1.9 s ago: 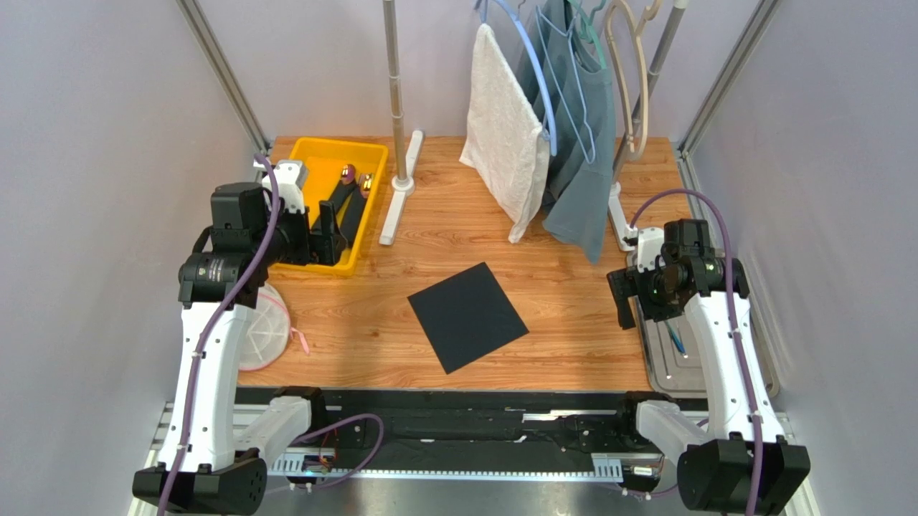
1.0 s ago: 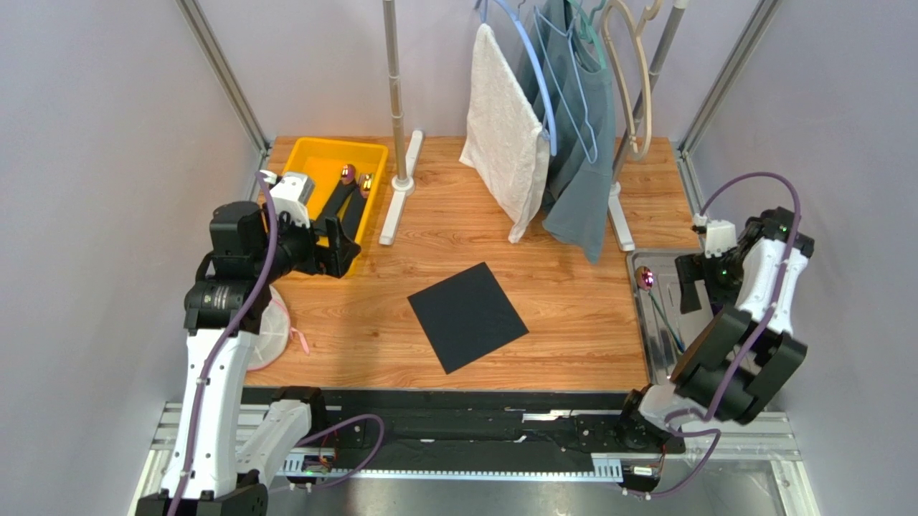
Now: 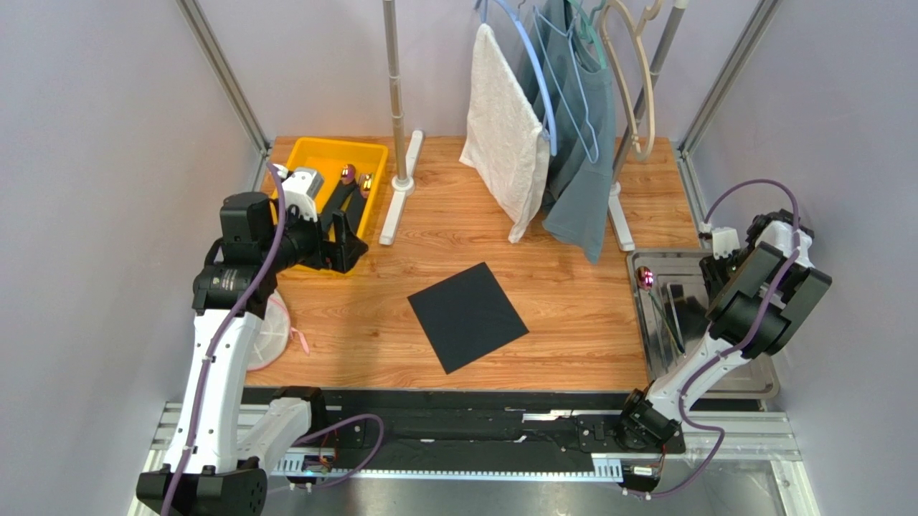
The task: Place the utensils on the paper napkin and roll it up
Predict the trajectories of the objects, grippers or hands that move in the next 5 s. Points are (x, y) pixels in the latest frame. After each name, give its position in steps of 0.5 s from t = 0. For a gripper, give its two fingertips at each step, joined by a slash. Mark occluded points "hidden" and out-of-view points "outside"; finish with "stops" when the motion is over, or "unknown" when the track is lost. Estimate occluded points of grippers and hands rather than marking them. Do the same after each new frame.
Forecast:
purple knife: hidden hidden (713, 302) (707, 295) (666, 298) (614, 301) (548, 308) (496, 305) (491, 296) (498, 293) (504, 291)
robot's left gripper: (329, 236)/(365, 245) (328, 235)/(365, 244) (326, 235)/(363, 243) (326, 234)/(363, 242) (328, 238)/(364, 245) (332, 244)/(367, 249) (333, 252)/(369, 256) (336, 256)/(370, 259) (391, 258)/(392, 259) (408, 274)/(408, 274) (413, 287)/(413, 287)
robot's right gripper: (713, 310)/(726, 307) (716, 313)/(725, 311) (719, 313)/(720, 313) (710, 309)/(711, 309) (683, 297)/(683, 298) (615, 305)/(615, 305) (551, 315)/(552, 315) (496, 310)/(496, 310) (489, 300)/(490, 300) (496, 298)/(497, 298) (503, 298)/(504, 298)

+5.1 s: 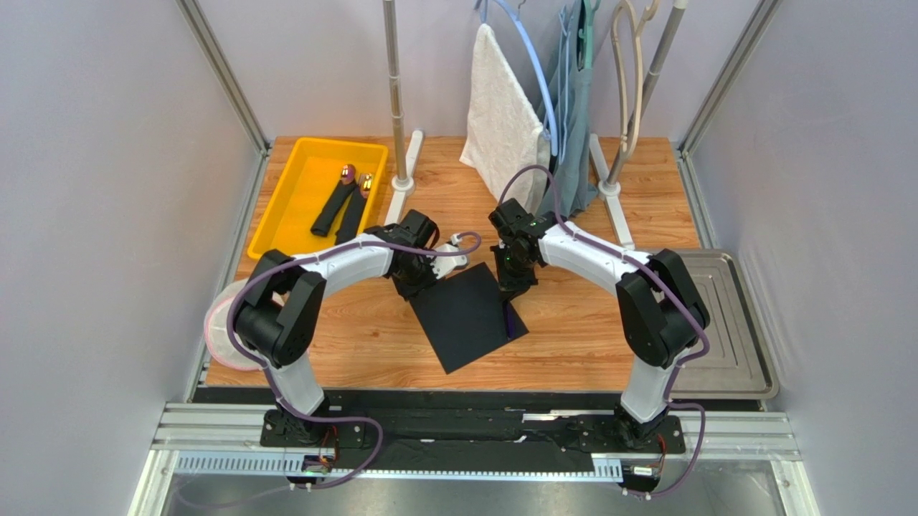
purple knife: (505, 291) (508, 290) (503, 290) (487, 293) (474, 301) stops
robot's left gripper: (415, 295)/(415, 295) (417, 306)/(417, 306) (416, 327)/(416, 327) (391, 268)/(420, 284) (370, 249)/(402, 258) (372, 248)/(404, 257) (372, 248)/(404, 257) (372, 248)/(404, 257) (371, 247)/(403, 256) (362, 237)/(395, 254) (360, 236)/(393, 255)
robot's right gripper: (505, 298)/(505, 298) (508, 296)/(508, 296) (504, 295)/(505, 295) (486, 302)/(487, 302) (475, 309)/(476, 309) (473, 308)/(474, 308) (473, 311)/(474, 311) (468, 312)/(478, 313) (456, 302)/(481, 300) (516, 309)/(540, 290) (626, 284)/(653, 281)

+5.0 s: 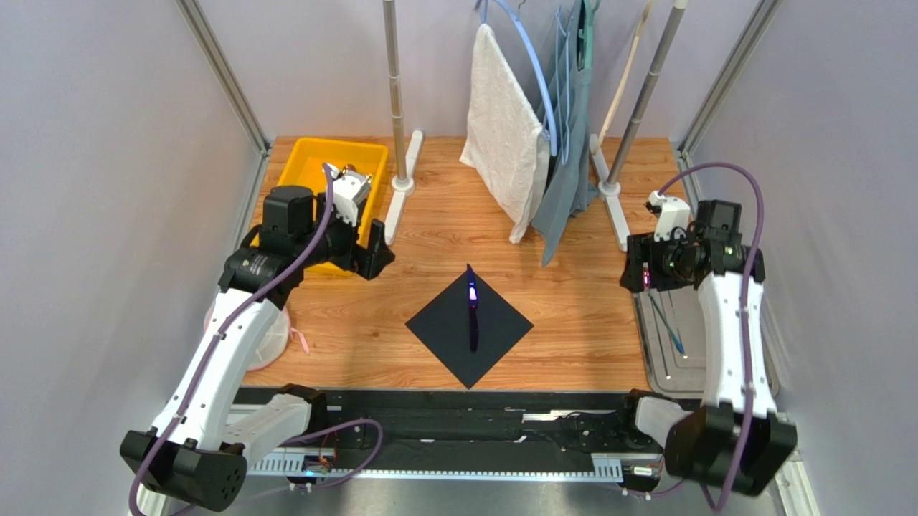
iridescent spoon: (664, 312) (664, 312) (663, 311) (666, 297) (600, 284) (508, 299) (468, 290) (464, 302) stops
robot's left gripper: (360, 237)/(393, 255) (364, 238)/(396, 256) (365, 238)/(398, 255) (365, 237)/(397, 254) (358, 229)/(393, 244) (344, 232)/(382, 235) (338, 231)/(377, 228) (342, 237)/(380, 234) (344, 237)/(382, 234) (346, 237)/(383, 235) (378, 259)/(402, 288)
robot's right gripper: (622, 283)/(651, 279) (644, 311)/(659, 308) (654, 311)/(662, 309) (659, 296)/(659, 296) (609, 272)/(609, 272) (503, 305)/(503, 305) (464, 280)/(464, 280) (463, 299)/(463, 299) (467, 299)/(467, 299) (466, 298)/(470, 298) (468, 282)/(475, 281)

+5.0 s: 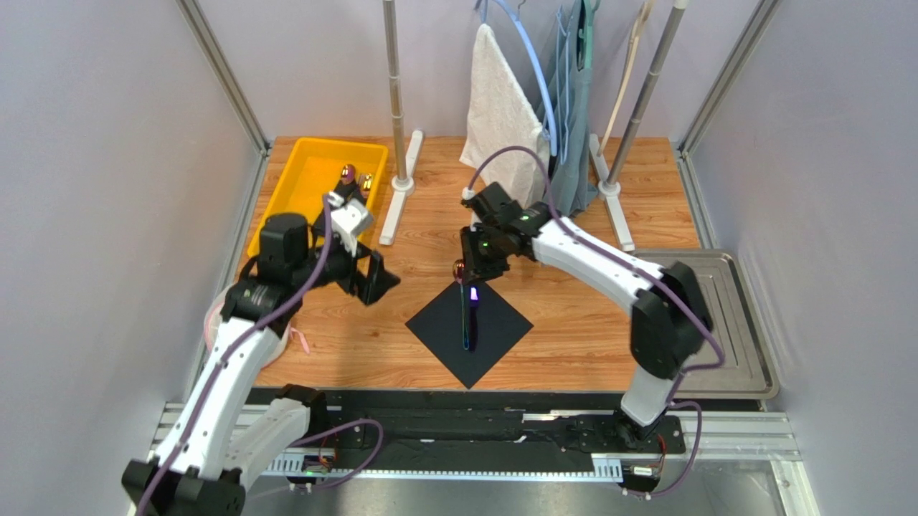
black paper napkin: (469, 327) (469, 327) (469, 327) (469, 327) (469, 326) (469, 323) (469, 319) (469, 318) (469, 316) (468, 307) (468, 304)
robot's left gripper: (374, 253)/(400, 279) (447, 359)/(441, 383) (470, 377)/(464, 393) (473, 384)/(468, 396) (472, 388)/(471, 390) (473, 370)/(473, 370) (473, 330)/(473, 330) (472, 323)/(472, 323) (472, 319)/(472, 319) (472, 305)/(472, 305) (472, 303)/(472, 303)
robot's right gripper: (465, 282)/(471, 282) (487, 331)/(500, 324) (489, 329)/(499, 325) (492, 324)/(502, 320) (492, 324)/(502, 321) (493, 322)/(502, 320) (496, 321)/(497, 321) (487, 329)/(487, 329) (484, 338)/(484, 338) (483, 322)/(483, 322) (483, 328)/(483, 328)

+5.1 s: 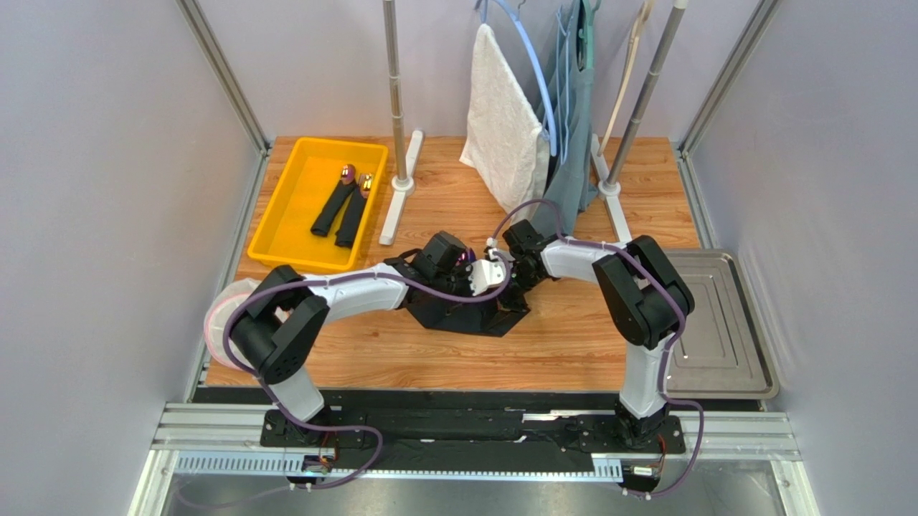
robot's left gripper: (469, 298)/(470, 302) (456, 315)/(469, 327) (456, 329)/(470, 328) (448, 326)/(462, 322) (448, 326)/(461, 322) (448, 326)/(461, 322) (448, 326)/(460, 321) (448, 325)/(460, 321) (448, 325)/(458, 322) (459, 306)/(463, 305) (471, 307)/(472, 306)

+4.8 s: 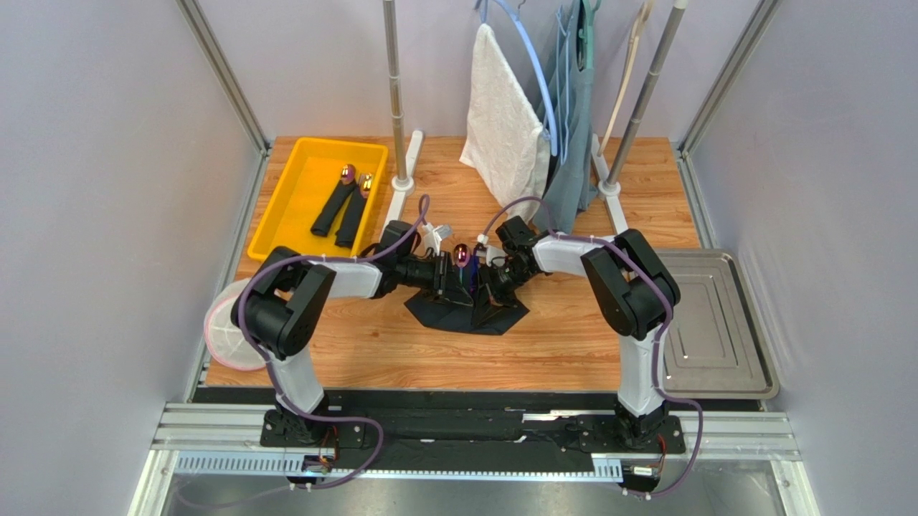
robot's right gripper: (473, 322)/(473, 322) (476, 322)/(476, 322) (495, 309)/(515, 309) (503, 310)/(531, 306) (490, 313)/(506, 314) (494, 309)/(494, 309) (504, 308)/(518, 308) (511, 308)/(511, 308) (479, 298)/(479, 298) (461, 300)/(461, 300) (460, 298)/(460, 298)

